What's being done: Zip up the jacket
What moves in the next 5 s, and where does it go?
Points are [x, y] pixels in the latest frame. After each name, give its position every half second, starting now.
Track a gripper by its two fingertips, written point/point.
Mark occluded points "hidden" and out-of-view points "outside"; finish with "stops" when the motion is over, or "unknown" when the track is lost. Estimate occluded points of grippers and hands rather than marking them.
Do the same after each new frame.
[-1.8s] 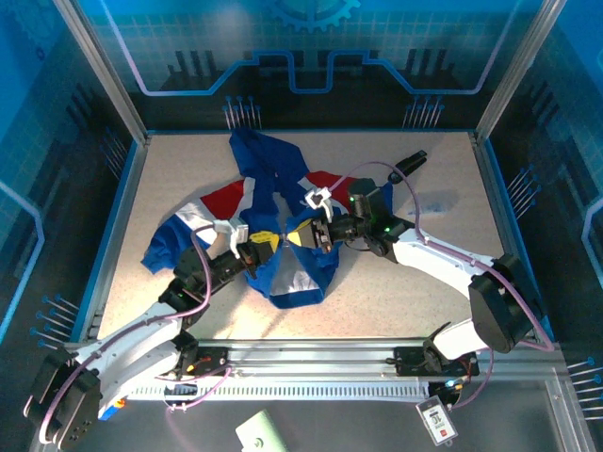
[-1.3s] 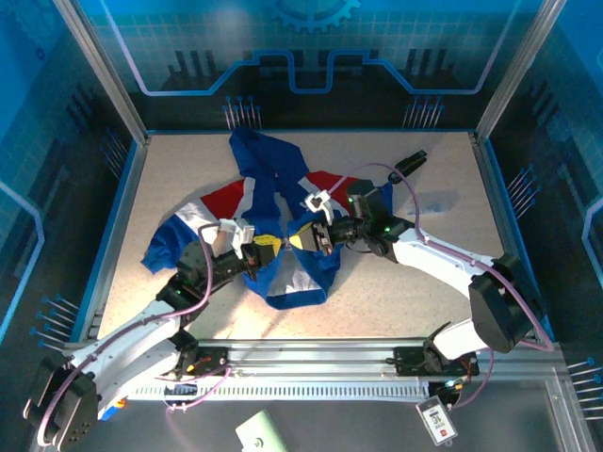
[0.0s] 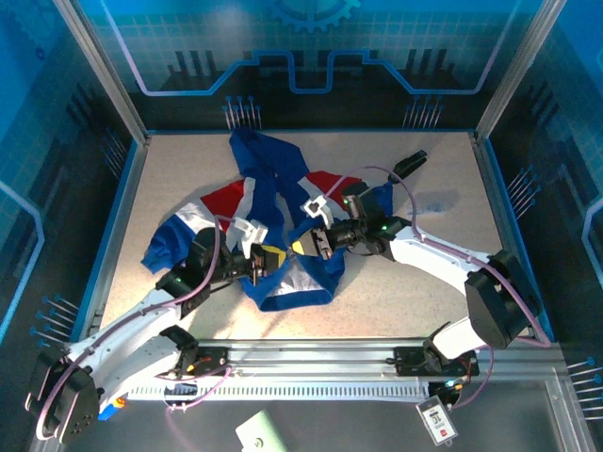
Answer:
robot's left gripper: [284, 255]/[285, 255] [284, 261]/[284, 261] [278, 256]/[288, 261] [266, 247]/[274, 246] [275, 248]/[278, 246] [280, 247]/[280, 246] [279, 250]/[279, 250] [275, 249]/[275, 249] [284, 252]/[284, 252] [286, 258]/[286, 258] [275, 289]/[275, 289]
robot's right gripper: [295, 246]/[295, 246] [295, 251]/[295, 250] [292, 248]/[293, 248] [291, 247]/[292, 247] [292, 246]/[292, 246] [292, 244]/[292, 244] [291, 246]/[292, 245] [299, 244]/[304, 238] [304, 269]/[311, 260] [306, 269]/[313, 257] [293, 257]/[301, 252]

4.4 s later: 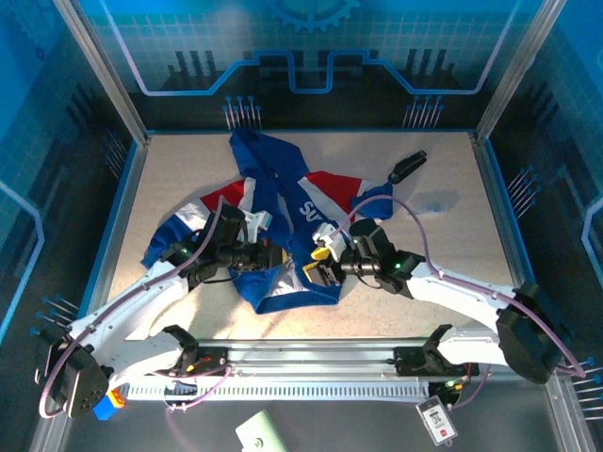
robot's left gripper: [285, 257]/[285, 257] [276, 286]/[276, 286] [275, 290]/[275, 290] [276, 288]/[276, 288] stops
robot's right gripper: [306, 269]/[313, 256] [296, 251]/[304, 245] [286, 273]/[295, 271] [286, 270]/[286, 270] [286, 266]/[289, 266] [292, 279]/[297, 274] [289, 301]/[295, 294] [284, 300]/[292, 291] [287, 291]/[288, 291] [290, 293]/[291, 292] [291, 294]/[296, 286]

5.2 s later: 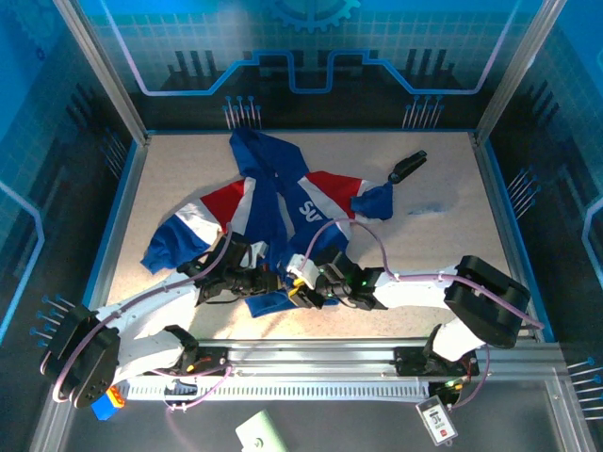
robot's right gripper: [291, 294]/[296, 284] [292, 294]/[294, 285] [294, 290]/[294, 289] [294, 288]/[294, 287] [295, 282]/[295, 281] [297, 268]/[298, 268] [301, 289]/[303, 284] [292, 292]/[295, 283] [292, 289]/[297, 276] [291, 284]/[294, 279] [296, 282]/[296, 281]

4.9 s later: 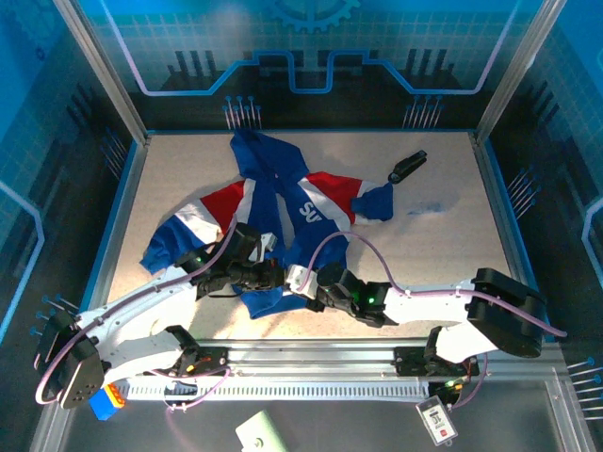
robot's left gripper: [284, 280]/[284, 280] [284, 281]/[284, 281] [283, 283]/[283, 283] [283, 283]/[283, 283] [282, 284]/[282, 284] [278, 293]/[278, 293] [285, 285]/[285, 285] stops
robot's right gripper: [295, 284]/[296, 280] [296, 281]/[297, 281] [298, 283]/[298, 282] [297, 273]/[297, 272] [296, 269]/[297, 269] [296, 264]/[296, 263] [290, 291]/[293, 279] [291, 288]/[292, 283] [291, 287]/[293, 281] [290, 291]/[294, 278] [290, 285]/[290, 282]

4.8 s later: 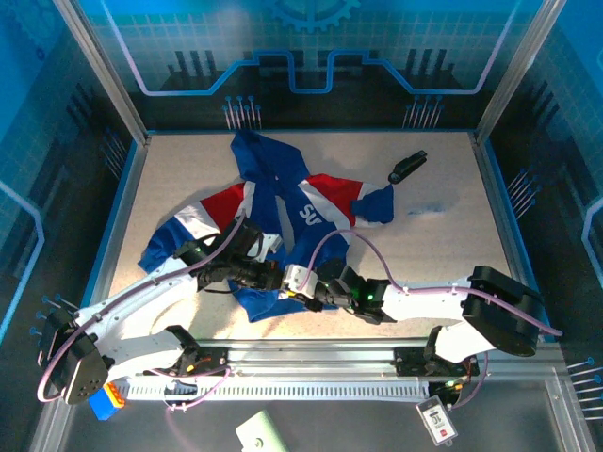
robot's left gripper: [282, 283]/[282, 283] [281, 283]/[281, 283] [281, 284]/[281, 284] [280, 286]/[281, 286] [265, 280]/[277, 280] [271, 286]/[278, 283] [281, 288]/[288, 281] [280, 285]/[285, 278] [278, 279]/[282, 275] [274, 278]/[274, 277] [270, 284]/[270, 283]
robot's right gripper: [289, 288]/[291, 281] [291, 283]/[291, 282] [292, 277]/[292, 276] [292, 277]/[292, 276] [289, 275]/[289, 274] [289, 277]/[289, 276] [290, 275]/[290, 274] [289, 275]/[290, 275] [287, 275]/[287, 275] [285, 276]/[286, 276] [281, 275]/[281, 274]

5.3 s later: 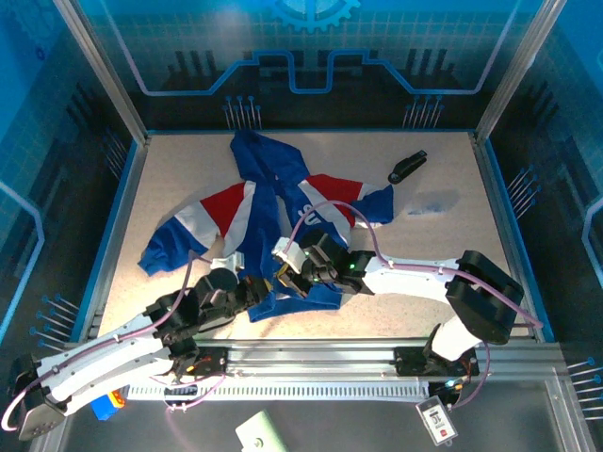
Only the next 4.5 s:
robot's left gripper: [268, 286]/[268, 286] [269, 287]/[269, 287] [269, 288]/[269, 288] [268, 289]/[268, 289] [267, 287]/[267, 287] [269, 287]/[269, 287] [271, 289]/[271, 289] [276, 292]/[276, 292] stops
robot's right gripper: [281, 274]/[282, 274] [283, 262]/[284, 262] [283, 252]/[283, 252] [278, 239]/[279, 239] [278, 225]/[278, 224] [276, 208]/[277, 208] [278, 192]/[279, 192] [282, 175]/[282, 175] [282, 169]/[282, 169] [280, 168]/[282, 166]

